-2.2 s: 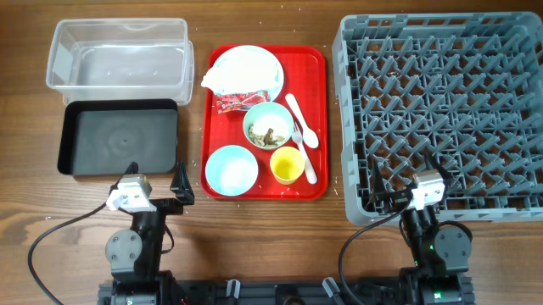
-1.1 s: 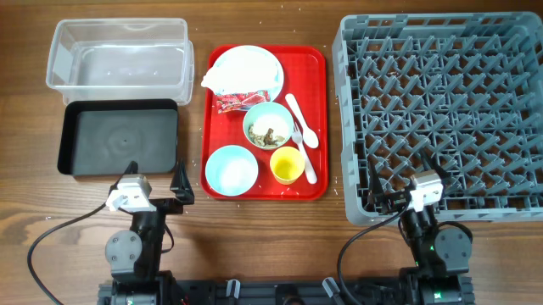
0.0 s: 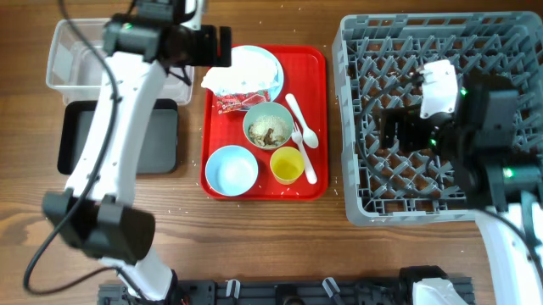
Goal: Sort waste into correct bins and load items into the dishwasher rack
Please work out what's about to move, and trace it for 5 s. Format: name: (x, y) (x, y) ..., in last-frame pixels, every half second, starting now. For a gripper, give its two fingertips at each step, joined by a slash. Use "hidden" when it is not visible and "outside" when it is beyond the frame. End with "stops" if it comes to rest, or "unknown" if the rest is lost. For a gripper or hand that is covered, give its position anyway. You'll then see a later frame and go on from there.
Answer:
white crumpled napkin: (239, 75) (239, 75) (238, 76) hidden (144, 68) (142, 68) (139, 68) stops
red wrapper: (243, 102) (243, 102) (243, 102) (251, 102) (252, 100) (253, 99) (253, 99) (251, 100) (247, 101) (243, 102) (232, 89)
robot's left gripper: (187, 47)/(232, 50) (213, 50)/(253, 54) (233, 78)/(267, 83) (247, 76)/(247, 76) (151, 29)/(154, 28) (184, 40)/(222, 44) (235, 71)/(266, 89) (239, 75)/(266, 94) (248, 87)/(260, 97) (254, 91)/(254, 91) (250, 69)/(250, 69)
robot's right gripper: (373, 113)/(420, 103) (365, 115)/(407, 117) (365, 122)/(407, 125) (365, 124)/(407, 126) (365, 123)/(407, 125) (365, 120)/(407, 122) stops

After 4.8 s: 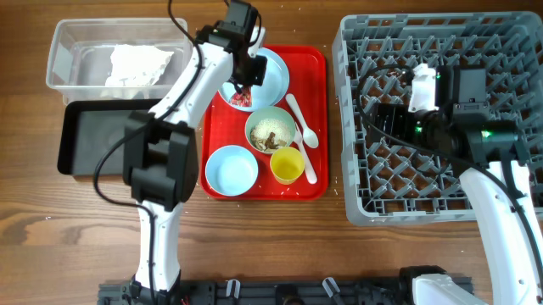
red wrapper: (242, 95) (218, 80) (191, 77) (163, 70) (158, 66) (163, 62) (173, 70) (173, 67) (173, 67) hidden hidden
yellow cup: (287, 165) (287, 165) (287, 165) (287, 165) (287, 165) (287, 165) (287, 165) (287, 165) (286, 164) (284, 97) (291, 72)
robot's left gripper: (253, 77)/(253, 77) (225, 59)/(225, 59) (192, 56)/(192, 56) (156, 49)/(156, 49) (152, 43)/(152, 43) (140, 45)/(166, 31) (188, 89)/(215, 80) (267, 148)/(290, 153) (273, 159)/(273, 159) (266, 99)/(266, 99) (268, 87)/(268, 87)
robot's right gripper: (365, 120)/(407, 122) (365, 117)/(407, 119) (365, 115)/(407, 116) (365, 115)/(407, 117) (365, 114)/(407, 117) (365, 113)/(407, 116) (365, 112)/(407, 115) (365, 112)/(407, 115) (365, 112)/(407, 115) (329, 97)/(353, 90) (285, 96)/(293, 70)

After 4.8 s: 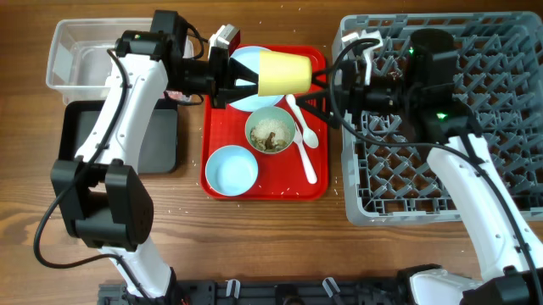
yellow cup: (284, 73) (301, 70) (335, 99) (389, 177) (380, 196) (377, 195) stops
green bowl: (271, 130) (271, 130) (271, 130) (271, 130) (271, 130) (271, 130) (270, 128) (247, 116) (207, 107) (155, 119) (133, 116)
rice and food scraps: (270, 136) (270, 136) (270, 136) (270, 136) (270, 136) (270, 136) (270, 134) (247, 123) (206, 115) (148, 140) (128, 146)
robot's left gripper: (269, 84)/(269, 84) (268, 90)/(268, 85) (238, 107)/(250, 102) (220, 95)/(234, 93) (232, 94)/(245, 93) (288, 123)/(305, 126) (292, 132)/(297, 133) (293, 131)/(293, 131) (210, 94)/(210, 94) (131, 112)/(131, 112) (120, 97)/(120, 97)
robot's right gripper: (297, 101)/(308, 78) (282, 90)/(288, 73) (330, 102)/(349, 106) (387, 179)/(416, 192) (366, 177)/(406, 197) (399, 120)/(443, 141) (399, 120)/(444, 141) (399, 120)/(444, 138) (399, 111)/(444, 128) stops

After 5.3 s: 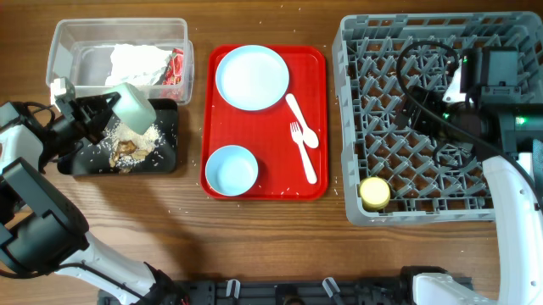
green bowl: (132, 108) (159, 104) (234, 122) (238, 128) (238, 128) (238, 128) (307, 83) (401, 23) (400, 24) (382, 40) (374, 44)
robot's left gripper: (119, 96)/(119, 96) (147, 89)/(147, 89) (260, 121)/(260, 121) (255, 130)/(269, 132) (224, 100)/(254, 100) (149, 109)/(181, 96) (140, 115)/(180, 96) stops
robot's right gripper: (399, 109)/(445, 127) (399, 109)/(444, 126) (399, 108)/(445, 126) (399, 106)/(444, 123) (313, 92)/(354, 98) (256, 121)/(279, 121) (268, 128)/(268, 128) (433, 41)/(433, 41) (407, 31)/(407, 31) (368, 41)/(374, 37) (339, 37)/(371, 22)

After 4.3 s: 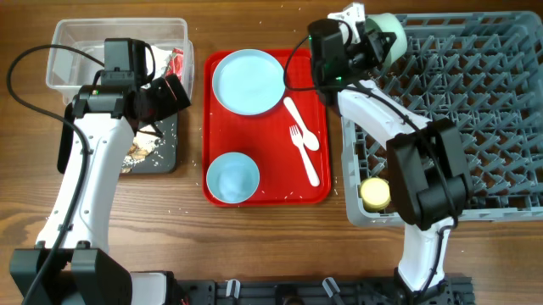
green bowl: (385, 39) (377, 43) (369, 47) (361, 51) stops
light blue bowl: (232, 178) (232, 178) (232, 178) (232, 178) (319, 120) (407, 71) (407, 81) (387, 88) (373, 111) stops
robot's right gripper: (391, 37)/(392, 36) (350, 41)/(378, 26) (235, 139)/(267, 118) (252, 167)/(265, 167) (259, 168)/(260, 168) (448, 91)/(449, 91) (420, 77)/(420, 77) (393, 80)/(396, 78) (333, 89)/(364, 65) (248, 120)/(285, 110) (260, 75)/(300, 83)

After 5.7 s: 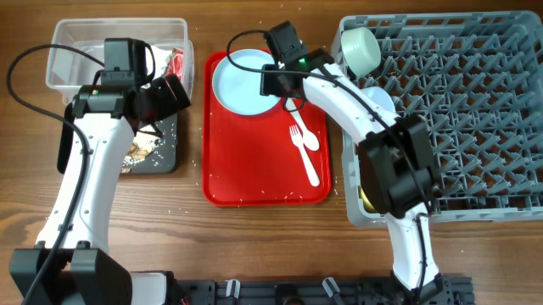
light blue plate: (249, 81) (248, 89) (283, 73) (372, 30) (443, 34) (417, 53) (417, 58) stops
white plastic spoon: (302, 125) (303, 127) (304, 128) (304, 128) (304, 128) (304, 128) (304, 128) (304, 128) (304, 127) (306, 122) (308, 112)
robot's right gripper: (266, 87)/(287, 88) (279, 96)/(281, 96) (296, 75)/(297, 75) (447, 20)/(448, 20) (474, 23)/(475, 23) (428, 43)/(449, 32) (385, 43)/(437, 29) (288, 96)/(312, 91) (300, 127)/(318, 123) (305, 133)/(318, 130) (307, 129)/(308, 129)

